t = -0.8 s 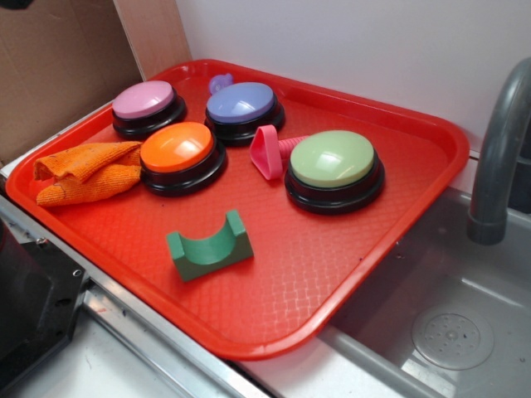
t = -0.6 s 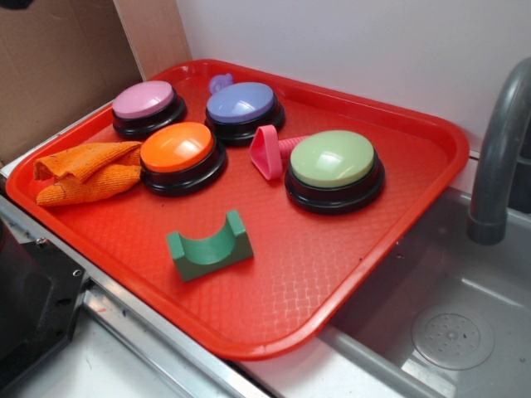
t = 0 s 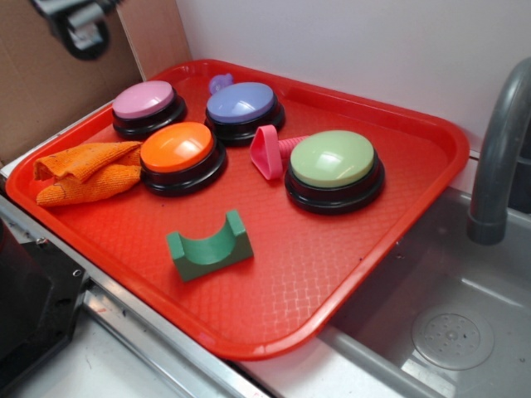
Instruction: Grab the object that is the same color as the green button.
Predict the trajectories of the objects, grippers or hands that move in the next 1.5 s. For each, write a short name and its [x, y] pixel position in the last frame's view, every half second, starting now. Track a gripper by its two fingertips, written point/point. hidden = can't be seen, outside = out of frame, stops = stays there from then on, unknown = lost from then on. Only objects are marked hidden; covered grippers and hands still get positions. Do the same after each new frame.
robot's right gripper: [81, 22]/[107, 52] [201, 138]/[216, 179] [242, 221]/[255, 263] [244, 234]/[258, 270]

